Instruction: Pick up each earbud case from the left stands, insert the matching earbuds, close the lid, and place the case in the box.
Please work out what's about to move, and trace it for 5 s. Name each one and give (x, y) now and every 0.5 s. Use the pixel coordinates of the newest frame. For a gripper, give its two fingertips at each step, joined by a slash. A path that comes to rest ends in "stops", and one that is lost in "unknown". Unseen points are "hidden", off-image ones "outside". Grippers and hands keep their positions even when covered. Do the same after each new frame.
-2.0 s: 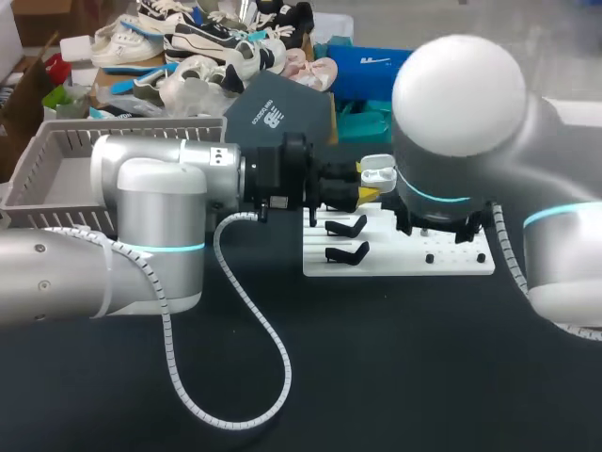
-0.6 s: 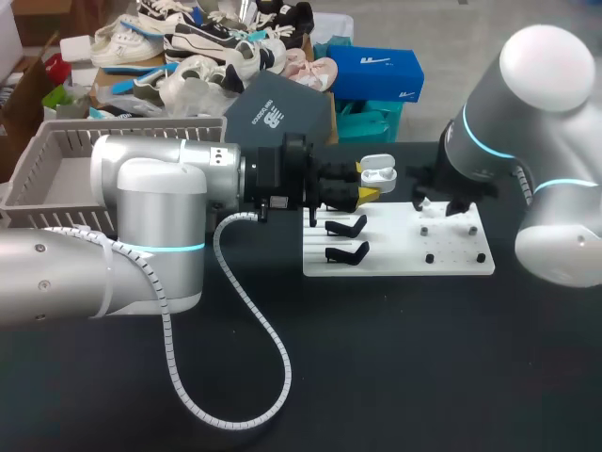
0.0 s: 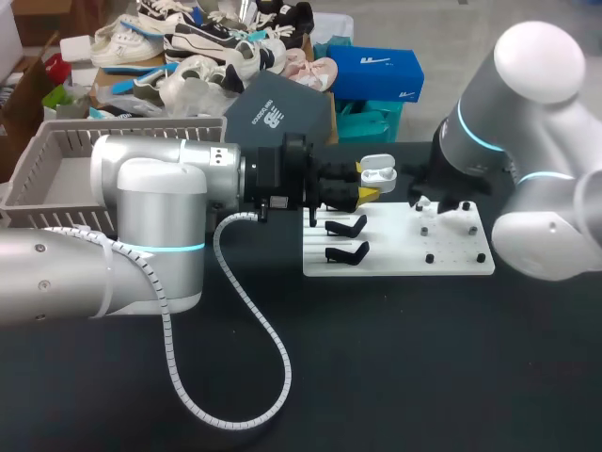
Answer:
robot's right gripper: (416, 203)/(439, 209) (414, 203)/(433, 208) (415, 203)/(431, 207) (418, 205)/(430, 209) (419, 205)/(429, 208) (420, 205)/(428, 207) (429, 202)/(437, 204) (440, 230)/(450, 231) (430, 249)/(440, 247) (408, 227)/(417, 224) (387, 200)/(396, 195)

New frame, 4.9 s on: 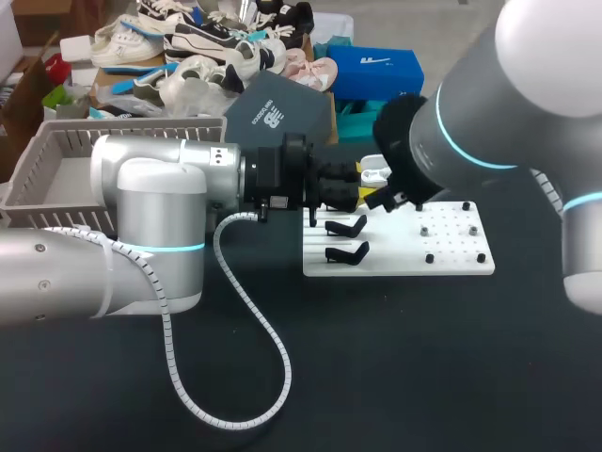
robot's right gripper: (390, 203)/(399, 198) (375, 186)/(383, 181) (370, 176)/(378, 171) (373, 172)/(381, 167) (374, 172)/(382, 167) (377, 173)/(384, 167) (372, 171)/(380, 166) stops

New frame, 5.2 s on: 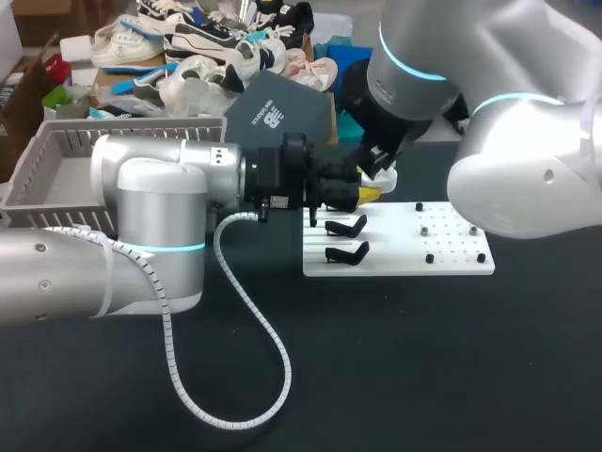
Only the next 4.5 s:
white earbud case: (378, 174) (378, 174) (378, 174) (378, 174) (379, 174) (379, 178) (343, 158) (274, 142) (194, 148) (168, 162)
robot's left gripper: (378, 178)/(379, 192) (378, 178)/(379, 192) (378, 178)/(379, 192) (378, 178)/(379, 192) (378, 178)/(379, 192) (378, 178)/(379, 192) (363, 168)/(365, 182) (268, 132)/(272, 146) (175, 150)/(181, 162) (164, 164)/(170, 175)
robot's right gripper: (372, 173)/(382, 165) (373, 159)/(385, 151) (389, 136)/(401, 130) (380, 146)/(391, 140) (378, 149)/(388, 144) (382, 155)/(391, 151) (401, 155)/(411, 151) (430, 192)/(440, 189) (425, 207)/(432, 205) (409, 203)/(417, 201)

